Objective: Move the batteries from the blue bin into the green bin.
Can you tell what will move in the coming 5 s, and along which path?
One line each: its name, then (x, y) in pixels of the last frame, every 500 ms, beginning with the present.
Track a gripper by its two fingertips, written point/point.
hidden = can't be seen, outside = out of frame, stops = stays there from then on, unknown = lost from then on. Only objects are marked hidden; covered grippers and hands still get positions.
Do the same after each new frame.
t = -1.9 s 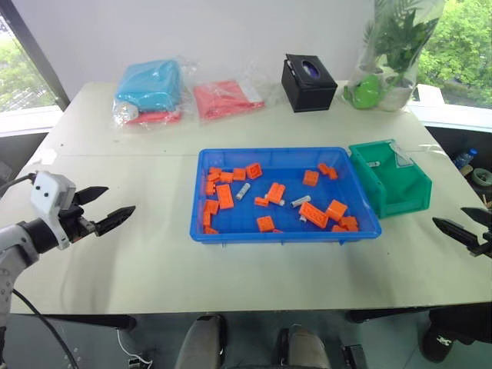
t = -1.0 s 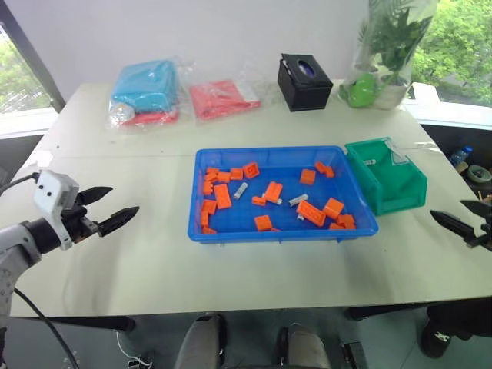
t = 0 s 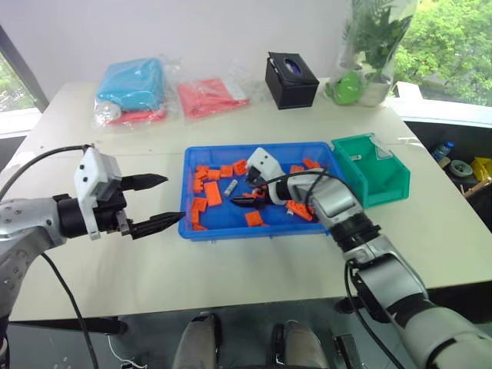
white battery: (231, 188) (225, 188) (225, 188) (307, 134) hidden hidden (363, 175) (363, 175) (360, 174) hidden hidden
white battery: (263, 195) hidden hidden (261, 196) (256, 195) (257, 195) (258, 195) (258, 194) (343, 153) (371, 175) hidden
left gripper: (168, 179)/(186, 214) (171, 178)/(188, 212) (173, 171)/(191, 206) (181, 172)/(198, 207) (193, 166)/(210, 200) (192, 167)/(209, 201) (188, 165)/(206, 199) (188, 165)/(207, 198) (191, 163)/(210, 196) stops
right gripper: (243, 180)/(230, 201) (231, 181)/(221, 198) (228, 184)/(218, 194) (304, 132)/(294, 138) (352, 154)/(340, 158) (291, 176)/(278, 193) (268, 190)/(251, 211) (260, 190)/(252, 197) (344, 153)/(336, 158) (333, 145)/(319, 158) (300, 181)/(287, 199)

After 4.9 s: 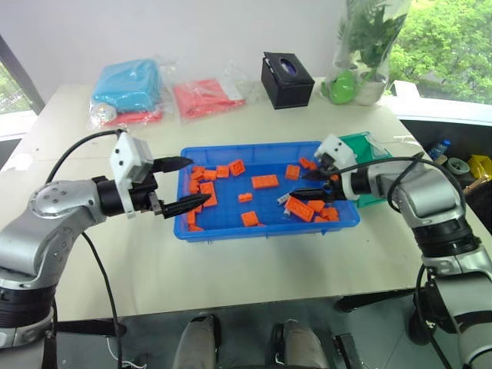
white battery: (285, 198) (286, 199) (280, 194) hidden (275, 191) (277, 191) (279, 188) stops
white battery: (289, 208) (290, 210) (280, 205) (278, 202) (274, 202) (275, 202) (276, 200) (328, 168) hidden hidden hidden
long orange brick: (299, 208) (300, 211) (253, 184) (203, 190) (201, 196) stops
right gripper: (301, 177)/(288, 194) (297, 198)/(284, 220) (253, 172)/(243, 189) (204, 177)/(194, 198) (275, 187)/(261, 204) (280, 192)/(266, 208) (285, 196)/(274, 207) (338, 170)/(330, 176) (330, 156)/(321, 166) (286, 165)/(276, 180) (281, 174)/(273, 189)

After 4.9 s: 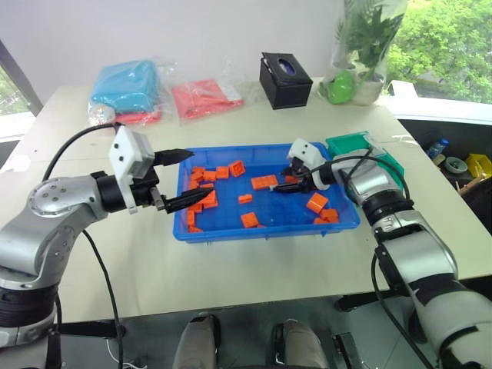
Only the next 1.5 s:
white battery: (278, 186) (280, 184) (281, 182) (337, 166)
square orange brick: (291, 175) hidden hidden (317, 177)
right gripper: (281, 173)/(272, 189) (285, 176)/(277, 188) (290, 180)/(283, 188) (353, 155)/(341, 166)

